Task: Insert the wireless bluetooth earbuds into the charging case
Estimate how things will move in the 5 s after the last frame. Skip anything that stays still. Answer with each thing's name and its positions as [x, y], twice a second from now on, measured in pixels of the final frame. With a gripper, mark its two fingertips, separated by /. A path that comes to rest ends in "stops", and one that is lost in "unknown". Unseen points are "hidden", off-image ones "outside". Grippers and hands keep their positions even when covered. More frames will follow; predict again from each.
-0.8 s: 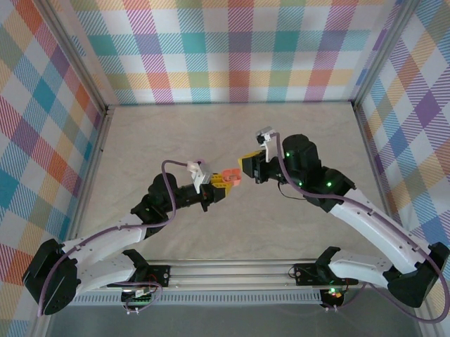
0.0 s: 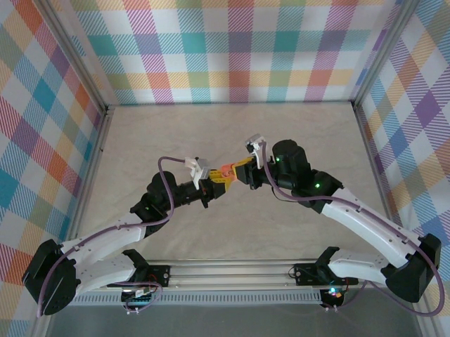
pink charging case: [229, 173] [229, 172] [229, 171] [230, 171] [230, 171] [231, 174] [231, 177] [231, 179] stops
pink earbud: [231, 171] [231, 171] [230, 171] [231, 171] [232, 171] [233, 175] [233, 178] [233, 180] stops
robot's left gripper: [228, 176]/[230, 180] [227, 175]/[229, 178] [228, 175]/[230, 178] [228, 174]/[230, 177] [228, 175]/[231, 178] [229, 177]/[231, 180] [228, 182]/[230, 185] stops
robot's right gripper: [234, 167]/[237, 165] [233, 168]/[236, 165] [231, 170]/[234, 167] [236, 171]/[239, 168] [237, 171]/[239, 169] [239, 173]/[240, 171] [242, 177]/[243, 175] [241, 179]/[243, 178] [241, 179]/[242, 178] [239, 181]/[241, 180] [237, 184]/[244, 177]

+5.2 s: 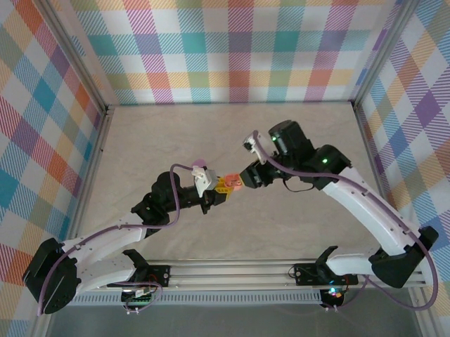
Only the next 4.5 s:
pink charging case: [233, 182] [233, 185] [231, 185] [231, 180] [236, 174] [237, 172] [232, 172] [234, 176] stops
robot's left gripper: [230, 185]/[232, 189] [230, 187]/[231, 191] [230, 187]/[231, 190] [228, 180]/[230, 183] [232, 172]/[234, 174] [236, 173]/[237, 175] [222, 166]/[237, 175] [197, 176]/[219, 182] [177, 170]/[201, 176] [150, 171]/[175, 172]
robot's right gripper: [241, 176]/[249, 169] [230, 171]/[236, 169] [236, 181]/[242, 178] [252, 177]/[261, 171] [242, 177]/[244, 169] [239, 172]/[240, 170] [234, 171]/[235, 171] [234, 178]/[236, 179] [236, 171]/[254, 174] [291, 168]/[315, 168]

